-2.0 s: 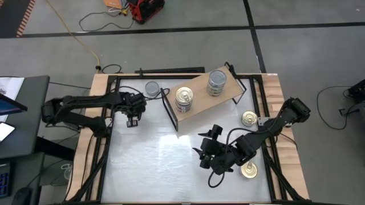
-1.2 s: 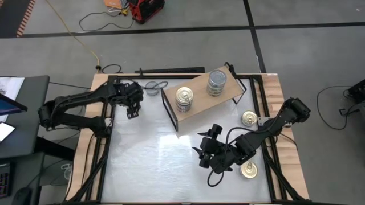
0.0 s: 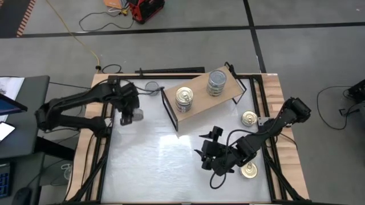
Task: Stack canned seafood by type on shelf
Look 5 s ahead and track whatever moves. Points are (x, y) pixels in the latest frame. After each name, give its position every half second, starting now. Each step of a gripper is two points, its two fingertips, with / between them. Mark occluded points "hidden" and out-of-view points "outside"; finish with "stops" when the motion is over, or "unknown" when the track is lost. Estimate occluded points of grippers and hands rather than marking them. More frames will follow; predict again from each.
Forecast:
flat silver can: (136, 114) (137, 138) (161, 136) (172, 136) (174, 135) (175, 133) (180, 131) (191, 116) (203, 93) (214, 76) (217, 74)
robot's left gripper: (131, 113)/(131, 117) (135, 134)/(134, 139) (159, 131)/(157, 137) (169, 130)/(168, 137) (171, 129)/(170, 136) (173, 127)/(172, 135) (167, 115)/(167, 128) (162, 126)/(162, 139) (163, 140)/(161, 151) (162, 145)/(159, 156) (166, 148)/(163, 158)
robot's right gripper: (195, 149)/(199, 135) (199, 144)/(204, 130) (201, 141)/(205, 127) (183, 145)/(187, 128) (177, 143)/(181, 124) (176, 137)/(178, 128) (180, 135)/(181, 127) (190, 129)/(191, 121) (206, 92)/(210, 87) (212, 73)/(216, 70) (218, 70)/(221, 69)

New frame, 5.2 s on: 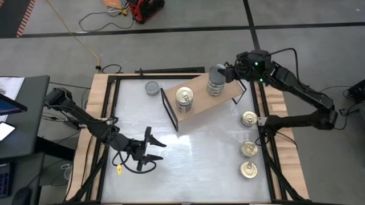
robot's right gripper: (217, 71)/(221, 70) (216, 73)/(220, 72) (218, 76)/(222, 75) (220, 77)/(223, 77) (219, 78)/(221, 78) (219, 78)/(223, 78) (219, 78)/(222, 78) (220, 77)/(223, 77) (220, 79)/(225, 78) stops

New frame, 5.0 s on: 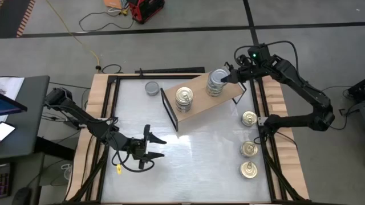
robot's left gripper: (166, 144)/(165, 155) (166, 144)/(165, 155) (166, 144)/(165, 155) (162, 141)/(160, 152) (156, 145)/(152, 156) (148, 126)/(147, 136) (148, 111)/(147, 119) (151, 115)/(150, 122) (159, 129)/(157, 136) (160, 133)/(159, 141) (160, 138)/(158, 145)
robot's right gripper: (220, 80)/(225, 80) (220, 78)/(225, 78) (221, 79)/(226, 79) (226, 77)/(230, 76) (227, 100)/(232, 94) (220, 125)/(224, 116) (208, 143)/(213, 133) (216, 156)/(219, 146) (240, 166)/(244, 156) (244, 168)/(246, 158) (249, 171)/(250, 164)

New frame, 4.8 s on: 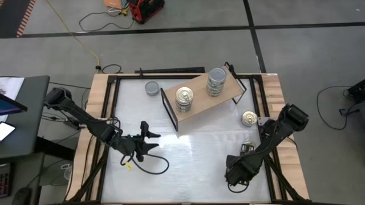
robot's left gripper: (160, 137)/(159, 144) (159, 138)/(158, 145) (159, 138)/(158, 146) (159, 139)/(158, 146) (159, 139)/(157, 146) (159, 138)/(157, 146) (159, 138)/(157, 146) (159, 138)/(157, 146) (158, 150)/(155, 158) (160, 155)/(157, 163) (159, 162)/(154, 170)
robot's right gripper: (245, 169)/(247, 160) (246, 173)/(246, 167) (224, 159)/(225, 155) (220, 161)/(221, 156) (222, 163)/(222, 154) (222, 161)/(222, 160) (220, 163)/(220, 162) (217, 163)/(217, 161) (215, 154)/(217, 148) (218, 150)/(220, 146) (217, 150)/(218, 147)

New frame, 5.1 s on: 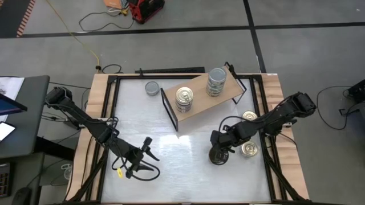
gold pull-tab can: (217, 155) (217, 155) (217, 155) (218, 152) (220, 149) (221, 146) (221, 147) (221, 147) (220, 147) (220, 147) (219, 149)
robot's right gripper: (217, 149)/(218, 146) (221, 145)/(221, 145) (220, 151)/(222, 146) (221, 147)/(222, 145) (222, 144)/(222, 144) (223, 140)/(223, 139) (223, 145)/(223, 143) (226, 156)/(227, 153) (225, 159)/(225, 155) (224, 158)/(224, 151) (221, 158)/(221, 157)

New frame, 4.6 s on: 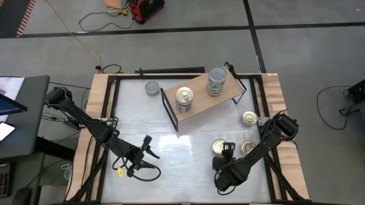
gold pull-tab can: (220, 147) (218, 150) (217, 153) (215, 156) hidden hidden hidden hidden hidden hidden (194, 140)
robot's left gripper: (159, 159)/(155, 167) (159, 159)/(155, 167) (159, 159)/(155, 167) (161, 152)/(158, 161) (161, 150)/(158, 158) (159, 154)/(155, 161) (155, 164)/(149, 171) (156, 162)/(151, 169) (157, 157)/(153, 165) (157, 158)/(153, 165) (162, 150)/(159, 158)
robot's right gripper: (223, 158)/(224, 152) (220, 159)/(220, 159) (217, 159)/(217, 159) (210, 165)/(210, 161) (215, 162)/(210, 149) (220, 156)/(214, 144) (221, 156)/(216, 149) (220, 154)/(215, 147) (213, 152)/(209, 144) (205, 149)/(201, 141) (198, 142)/(195, 133)

